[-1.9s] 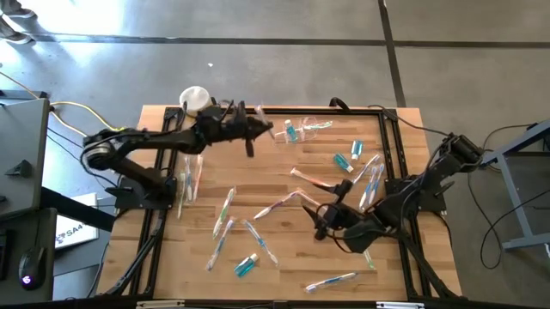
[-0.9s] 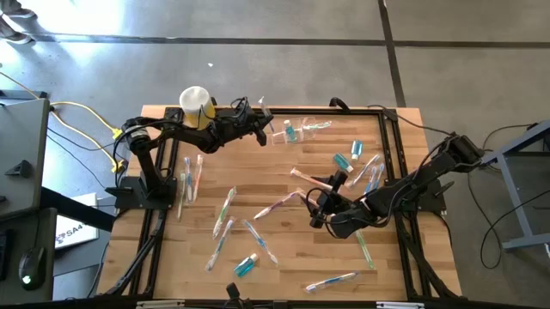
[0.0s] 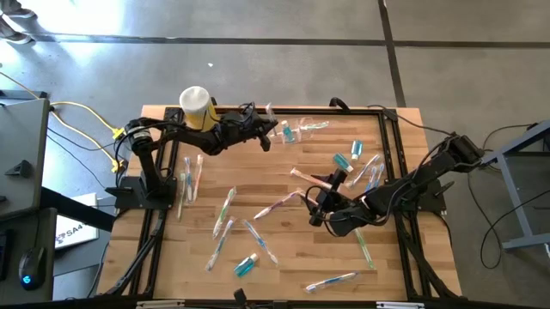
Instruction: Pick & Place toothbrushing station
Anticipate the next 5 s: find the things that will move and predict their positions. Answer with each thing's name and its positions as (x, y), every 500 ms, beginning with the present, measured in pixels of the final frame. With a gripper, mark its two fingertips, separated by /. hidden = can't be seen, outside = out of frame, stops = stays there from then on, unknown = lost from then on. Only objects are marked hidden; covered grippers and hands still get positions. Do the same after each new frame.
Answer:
robot's left gripper: (278, 121)/(278, 122) (277, 124)/(277, 124) (275, 124)/(277, 127) (274, 120)/(278, 127) (273, 118)/(278, 125) (277, 127)/(280, 135) (268, 154)/(270, 164) (268, 161)/(269, 170) stops
robot's right gripper: (301, 195)/(311, 176) (301, 196)/(310, 178) (301, 197)/(310, 179) (301, 198)/(310, 179) (301, 198)/(310, 180) (306, 200)/(316, 182) (320, 214)/(327, 197) (350, 185)/(365, 174) (346, 177)/(360, 166) (344, 173)/(357, 165) (344, 172)/(353, 166)

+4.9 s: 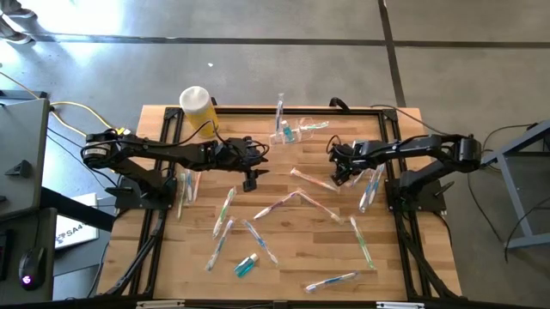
small teal mouthwash bottle: hidden hidden hidden (310, 194) (302, 196) (302, 195) (302, 196) (301, 195) (297, 193) (292, 193) (291, 198)
robot's left gripper: (268, 161)/(269, 170) (268, 161)/(269, 170) (269, 166)/(269, 176) (276, 186)/(274, 195) (288, 192)/(286, 198) (300, 194)/(297, 199) (299, 185)/(296, 191) (298, 188)/(297, 190) (294, 186)/(293, 189) (282, 187)/(281, 191) (288, 197)/(287, 202)
robot's right gripper: (344, 172)/(353, 166) (345, 172)/(348, 169) (338, 186)/(340, 183) (312, 203)/(314, 199) (308, 203)/(309, 199) (308, 202)/(309, 198) (308, 202)/(309, 198) (308, 202)/(309, 198) (308, 205)/(312, 194) (315, 196)/(318, 183) (300, 205)/(303, 188)

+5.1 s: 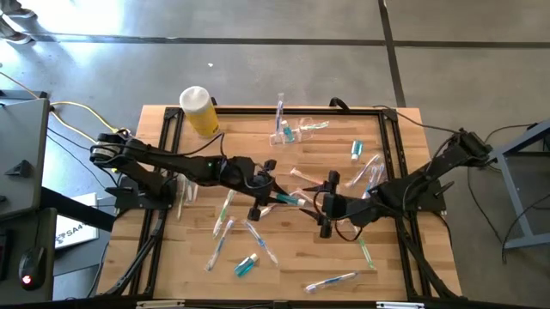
small teal mouthwash bottle: (290, 199) (291, 199) (291, 198) (291, 198) (294, 192) (304, 165) (307, 130) (295, 125) hidden hidden hidden
robot's left gripper: (289, 197)/(288, 202) (289, 197)/(288, 202) (289, 197)/(288, 201) (289, 196)/(288, 201) (286, 179)/(285, 193) (260, 173)/(261, 186) (251, 178)/(253, 190) stops
robot's right gripper: (299, 207)/(302, 190) (293, 204)/(296, 187) (292, 202)/(295, 186) (293, 199)/(293, 194) (294, 197)/(295, 191) (301, 165)/(304, 161) (303, 131)/(307, 129) (290, 130)/(293, 128) (294, 135)/(297, 133) stops

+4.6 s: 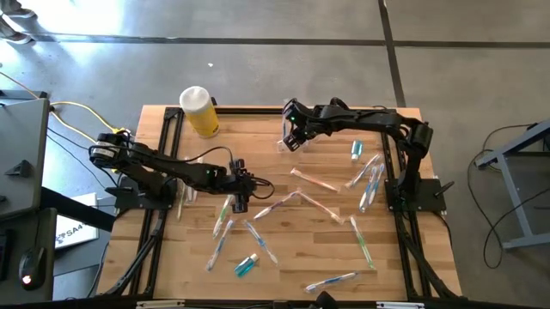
wrapped orange toothbrush: (315, 180) (315, 180) (315, 180) (315, 180) (315, 180) (315, 180) (315, 180) (315, 180) (315, 180) (315, 180) (327, 168)
robot's right gripper: (298, 136)/(301, 133) (297, 136)/(301, 132) (295, 136)/(298, 133) (302, 163)/(303, 161) (328, 191)/(329, 189) (316, 184)/(317, 182) (311, 182)/(311, 179) (307, 184)/(310, 174) (307, 184)/(310, 174) (311, 180)/(312, 179) (323, 157)/(323, 157)

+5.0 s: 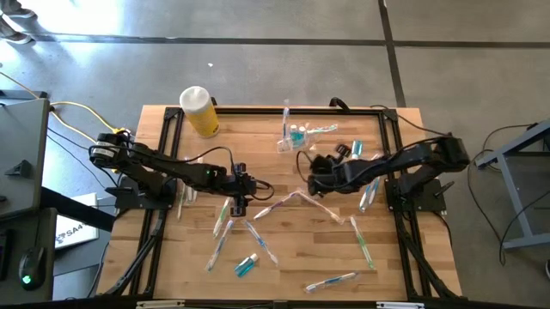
wrapped orange toothbrush: (327, 168) (333, 148) (328, 137) (323, 127) (322, 120) (324, 109) (322, 102) (314, 112) (312, 118) (309, 121) (307, 125)
robot's left gripper: (253, 186)/(253, 198) (254, 186)/(254, 198) (254, 186)/(254, 198) (254, 185)/(254, 198) (254, 185)/(254, 198) (254, 185)/(254, 198) (256, 186)/(255, 198) (259, 176)/(258, 188) (264, 179)/(262, 191) stops
robot's right gripper: (323, 157)/(323, 157) (317, 142)/(317, 142) (317, 126)/(317, 126) (319, 117)/(319, 117) (320, 113)/(320, 113) (325, 102)/(325, 102) (321, 99)/(321, 99) (314, 107)/(314, 107) (314, 113)/(314, 113) (313, 111)/(313, 111) (310, 118)/(310, 116)

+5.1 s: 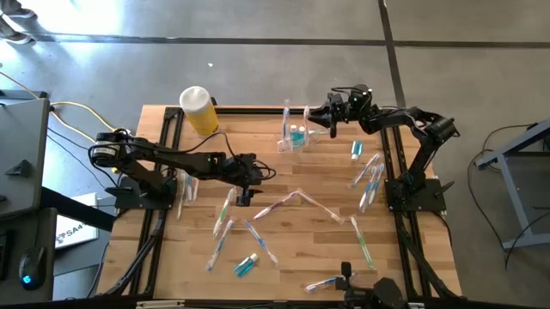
wrapped purple toothbrush: (278, 204) (278, 204) (278, 204) (278, 204) (278, 204) (277, 203) (271, 195) (276, 180) (279, 149) (282, 126) (285, 124)
robot's left gripper: (264, 179)/(263, 191) (263, 183)/(263, 195) (262, 186)/(263, 197) (277, 183)/(277, 195) (284, 191)/(285, 203) (281, 191)/(283, 201) (280, 193)/(280, 193) (279, 178)/(279, 178) (284, 141)/(284, 141) (287, 124)/(287, 124) (294, 120)/(294, 120)
robot's right gripper: (309, 118)/(309, 114) (313, 112)/(315, 103) (323, 136)/(324, 126) (321, 176)/(319, 165) (318, 191)/(317, 180) (319, 203)/(316, 190) (321, 213)/(317, 200) (318, 191)/(320, 177) (318, 190)/(319, 176) (316, 192)/(317, 179) (317, 202)/(318, 189)

